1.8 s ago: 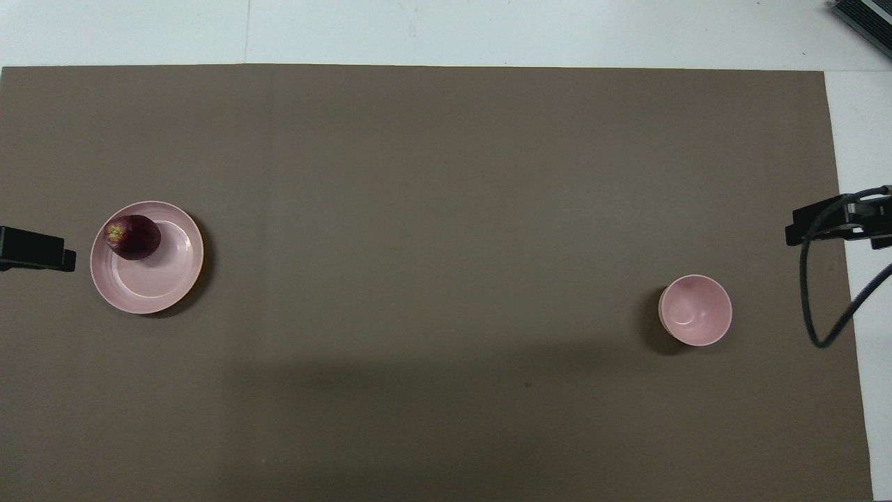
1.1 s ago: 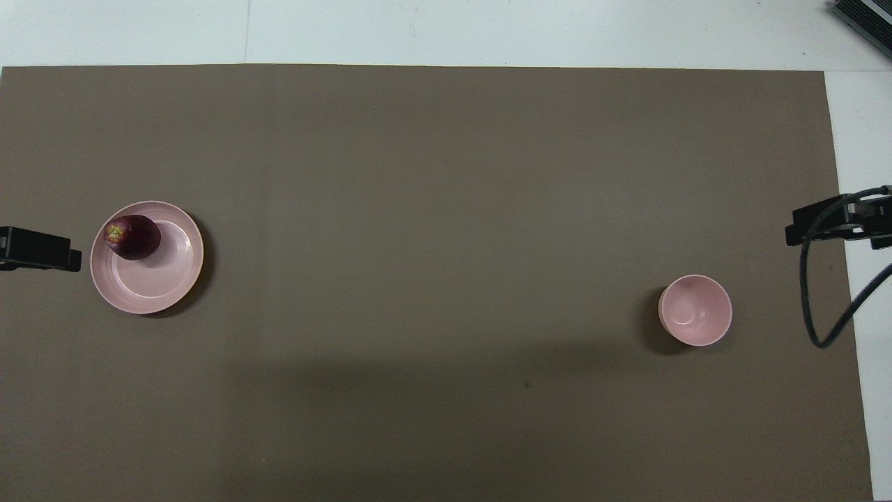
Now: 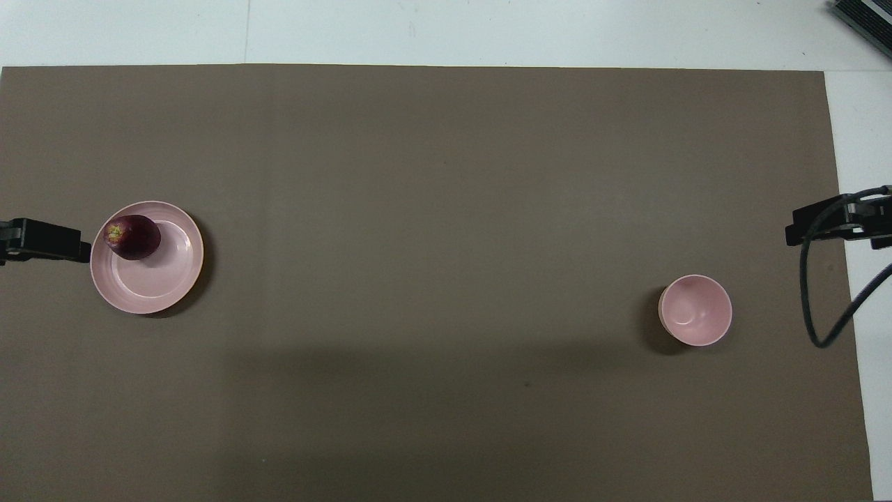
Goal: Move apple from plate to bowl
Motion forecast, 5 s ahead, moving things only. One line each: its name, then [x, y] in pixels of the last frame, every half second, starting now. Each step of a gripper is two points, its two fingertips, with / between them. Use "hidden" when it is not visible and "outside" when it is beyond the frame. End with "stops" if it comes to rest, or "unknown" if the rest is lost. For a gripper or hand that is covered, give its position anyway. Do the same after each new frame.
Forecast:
dark red apple: [132, 237] [132, 237] [132, 237] [132, 237] [133, 237] [134, 237] [134, 236] [128, 226] [133, 211] [173, 218] [217, 203]
robot's left gripper: [82, 252]/[2, 256] [97, 201]/[33, 204] [124, 199]/[70, 201] [146, 218]/[94, 219] [154, 229]/[105, 230] [160, 232]/[111, 234] [157, 235]/[119, 236] [148, 220]/[110, 219] [154, 206]/[118, 208] [193, 212]/[167, 223] [237, 193]/[224, 210]
robot's right gripper: [872, 239]/[792, 236] [872, 239]/[792, 236] [857, 253]/[779, 249] [854, 257]/[777, 252] [852, 257]/[775, 252] [852, 257]/[775, 252] [829, 257]/[756, 253] [766, 282]/[703, 266] [672, 307]/[615, 268] [596, 284]/[552, 228] [517, 254]/[483, 191]

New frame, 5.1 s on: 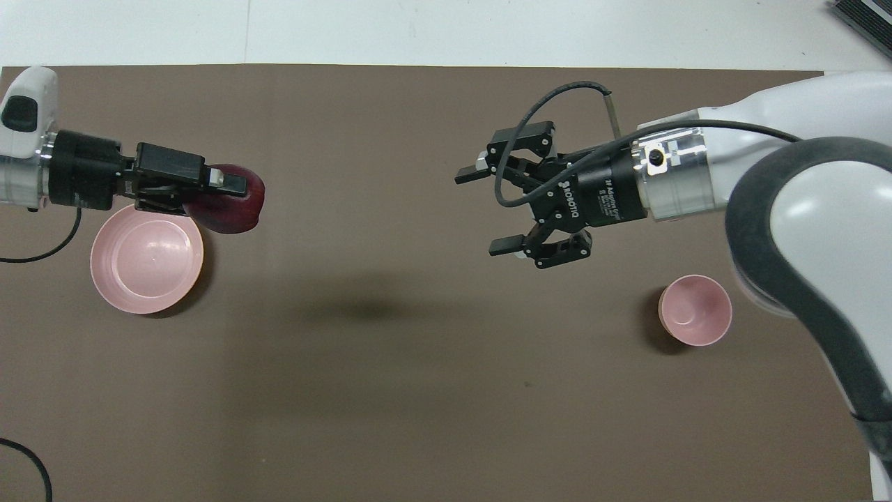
dark red apple: [227, 198] [303, 193] [343, 205] [336, 223] [342, 235] [344, 243] [344, 241] [383, 218] [458, 203] [556, 206] [648, 214]
robot's left gripper: [243, 187]/[234, 204] [323, 181]/[311, 196] [362, 196]/[347, 207] [355, 217]/[342, 225] [360, 229]/[347, 235] [363, 236]/[349, 241] [362, 236]/[346, 243] [345, 239]/[321, 248] [257, 229]/[219, 237] [182, 244]/[119, 245] [134, 250]/[59, 247]
robot's right gripper: [490, 247]/[458, 181] [405, 246]/[379, 171] [400, 274]/[374, 200] [400, 283]/[383, 206] [369, 282]/[363, 203] [352, 279]/[348, 212] [350, 279]/[347, 212] [375, 259]/[373, 197] [469, 230]/[460, 170] [575, 231]/[550, 185] [673, 218]/[632, 194]

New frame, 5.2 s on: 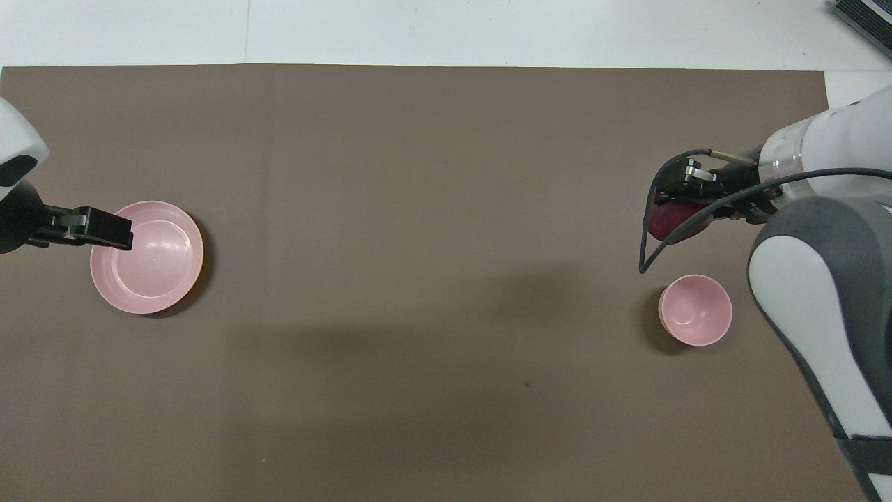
dark red apple: [680, 215] [702, 213] [701, 255] [706, 288] [697, 300] stops
robot's left gripper: [126, 242]/[48, 240] [104, 228]/[20, 231] [96, 230]/[13, 234] [97, 232]/[14, 237] [102, 241]/[21, 246] stops
robot's right gripper: [702, 212]/[656, 196] [734, 205]/[683, 203] [726, 247]/[679, 246] [730, 285]/[686, 283] [728, 295]/[676, 293] [760, 279]/[700, 275] [773, 253]/[710, 244] [828, 245]/[755, 235] [838, 235]/[763, 224] [839, 212]/[766, 209] [839, 209]/[765, 206]

